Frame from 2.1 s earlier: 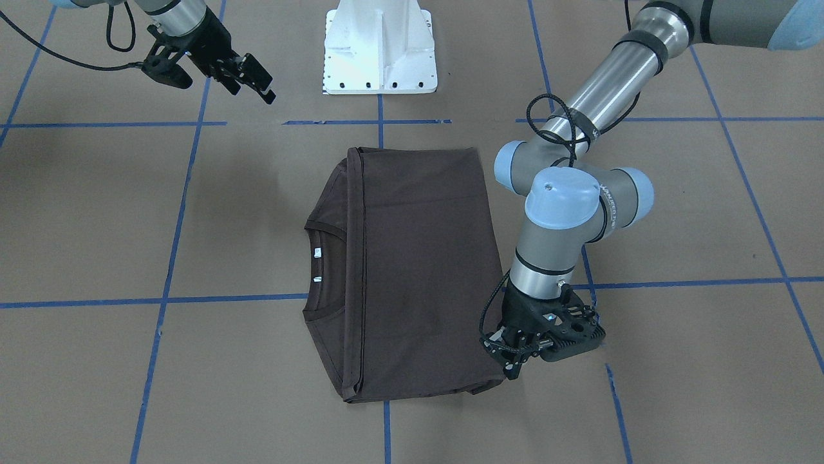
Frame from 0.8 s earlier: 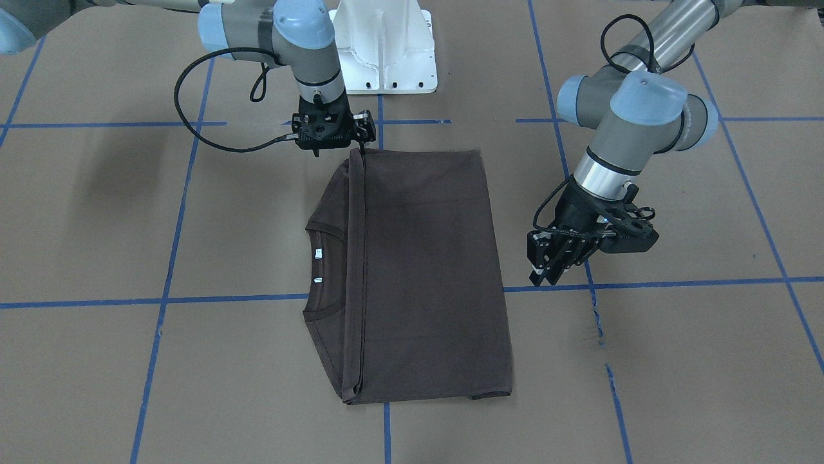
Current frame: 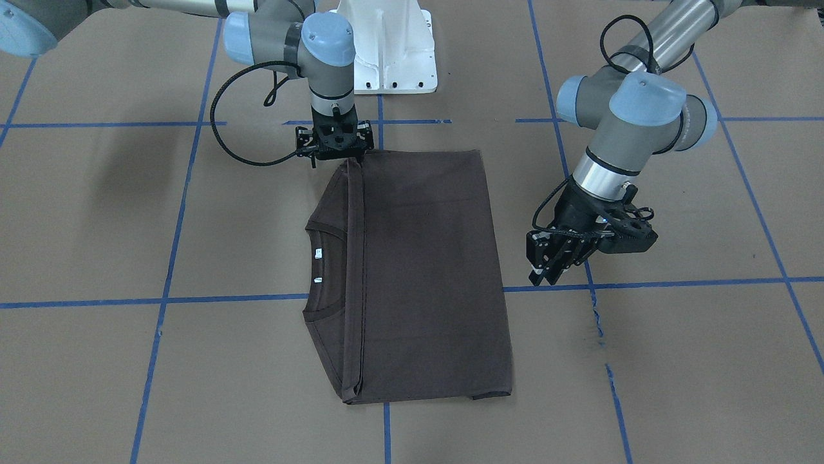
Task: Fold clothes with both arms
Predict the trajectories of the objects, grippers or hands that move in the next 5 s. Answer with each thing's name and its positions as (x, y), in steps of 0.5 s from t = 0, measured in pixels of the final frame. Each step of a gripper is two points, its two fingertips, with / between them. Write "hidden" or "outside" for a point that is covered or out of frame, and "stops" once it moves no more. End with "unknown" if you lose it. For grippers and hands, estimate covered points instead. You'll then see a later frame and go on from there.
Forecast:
robot's right gripper: (356, 161)/(316, 166) (312, 158)/(270, 166) (340, 157)/(298, 167) (371, 168)/(331, 176) (366, 167)/(327, 175) (352, 173)/(312, 180) (303, 178)/(261, 187) (310, 173)/(266, 179) (349, 166)/(314, 158) (357, 171)/(338, 162) (358, 171)/(338, 161)

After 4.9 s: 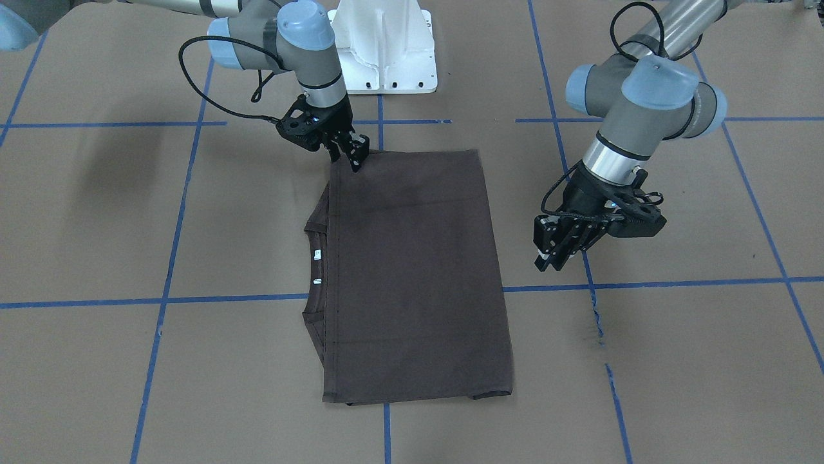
dark brown T-shirt: (407, 277) (407, 277) (406, 276) (399, 262) (392, 250) (388, 244) (385, 237) (380, 227) (374, 213) (369, 199) (367, 210)
robot's left gripper: (554, 268)/(539, 269) (554, 268)/(539, 269) (555, 265)/(541, 266) (552, 259)/(538, 259) (505, 192)/(491, 193) (462, 136)/(450, 138) (455, 125)/(443, 128) (449, 124)/(443, 125) (436, 106)/(436, 106) (427, 71)/(426, 71) (430, 108)/(430, 108)
robot's right gripper: (357, 170)/(338, 161) (357, 175)/(336, 165) (349, 173)/(344, 171) (347, 165)/(345, 164) (335, 134)/(333, 133) (330, 124)/(328, 123) (330, 124)/(328, 123) (329, 124)/(328, 123) (325, 107)/(323, 106) (307, 91)/(305, 90) (309, 142)/(307, 141)

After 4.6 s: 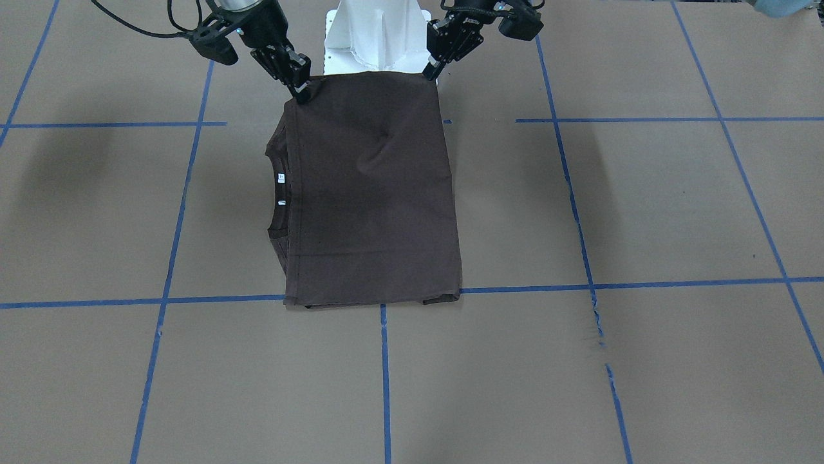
dark brown T-shirt: (367, 195) (368, 216) (368, 238) (368, 244) (367, 246) (367, 247) (367, 247) (367, 247) (367, 249) (368, 253) (368, 257)
robot's left gripper: (427, 80)/(426, 80) (433, 120)/(432, 120) (443, 188)/(442, 188) (487, 289)/(477, 292) (499, 261)/(460, 266) (460, 215)/(441, 218) (445, 216)/(445, 216) (443, 229)/(442, 229) (439, 260)/(438, 260) (473, 357)/(472, 357) (497, 347)/(497, 347)
robot's right gripper: (305, 103)/(304, 103) (309, 157)/(307, 156) (306, 217)/(304, 216) (314, 323)/(293, 308) (297, 321)/(261, 297) (294, 314)/(258, 291) (292, 314)/(256, 290) (292, 313)/(256, 290) (289, 308)/(253, 285) (282, 297)/(247, 275) (291, 285)/(255, 264)

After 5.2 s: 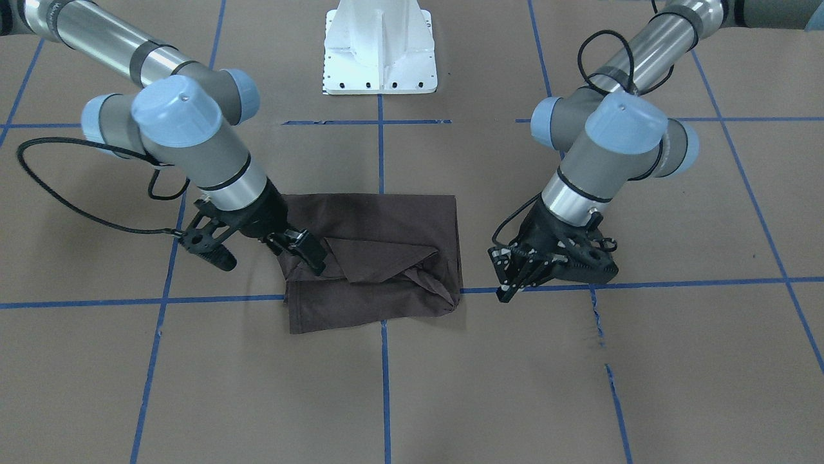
robot's left gripper: (501, 307)/(500, 307) (518, 259)/(518, 259) (521, 258)/(520, 257) (522, 258)/(519, 257) (523, 258)/(520, 258) (524, 259)/(521, 258) stops
robot's right gripper: (317, 272)/(280, 254) (369, 236)/(349, 230) (370, 222)/(370, 222) (370, 230)/(370, 230) (365, 247)/(365, 247) (351, 280)/(351, 280) (331, 322)/(331, 322) (341, 277)/(332, 272) (352, 265)/(331, 247) (350, 261)/(329, 241) (346, 252)/(328, 234)

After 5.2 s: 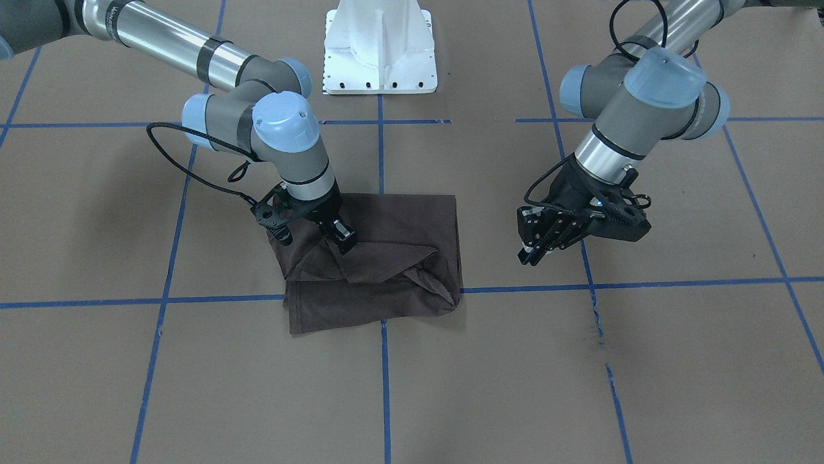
robot's right gripper: (346, 252)/(328, 234) (342, 249)/(332, 240) (336, 247)/(336, 247) (331, 252)/(331, 252) (340, 256)/(329, 243) (343, 259)/(326, 237) (340, 258)/(326, 239) (333, 250)/(333, 250) (320, 273)/(319, 272) (316, 318)/(316, 318) (309, 346)/(301, 333)

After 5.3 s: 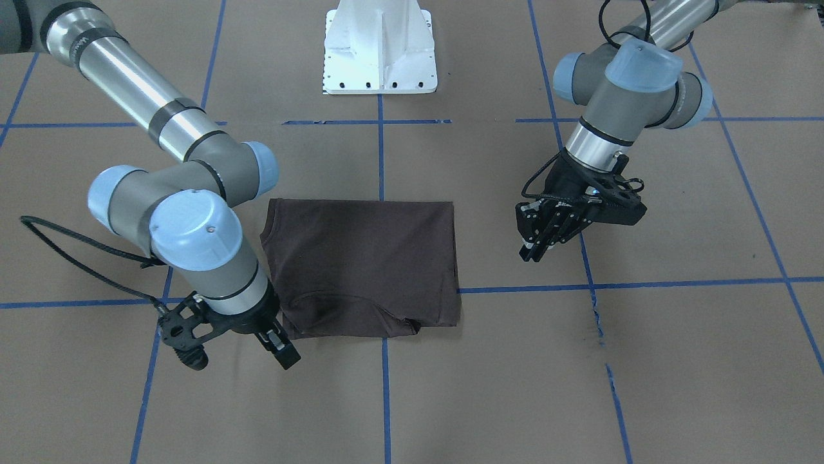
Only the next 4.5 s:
robot's left gripper: (532, 261)/(523, 260) (607, 242)/(597, 240) (759, 237)/(737, 232) outside outside outside outside/(818, 178) outside/(816, 176) outside/(822, 169) outside/(823, 170)
robot's right gripper: (290, 359)/(267, 328) (140, 344)/(103, 318) outside outside outside stops

